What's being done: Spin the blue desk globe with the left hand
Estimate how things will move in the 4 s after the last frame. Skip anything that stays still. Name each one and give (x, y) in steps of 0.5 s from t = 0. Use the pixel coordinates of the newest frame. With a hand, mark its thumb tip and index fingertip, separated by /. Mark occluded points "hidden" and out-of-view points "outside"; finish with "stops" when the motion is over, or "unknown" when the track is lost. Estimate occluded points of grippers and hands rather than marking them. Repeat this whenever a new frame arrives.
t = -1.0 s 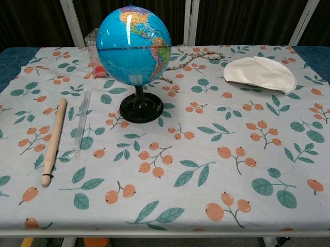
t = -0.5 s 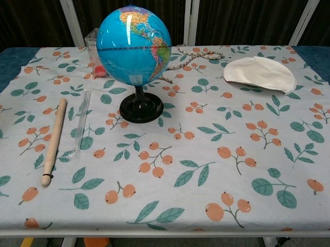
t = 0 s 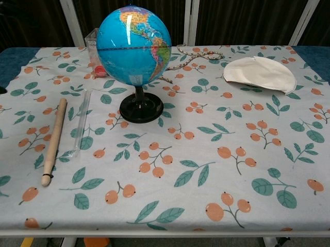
five-fingered robot hand: (7, 91)/(25, 26) (77, 79)/(110, 12) (103, 85)/(138, 20) (88, 84)/(121, 23) (68, 76)/(96, 21) (97, 80)/(131, 15) (106, 82)/(141, 17) (91, 81)/(124, 18) (49, 68)/(74, 4)

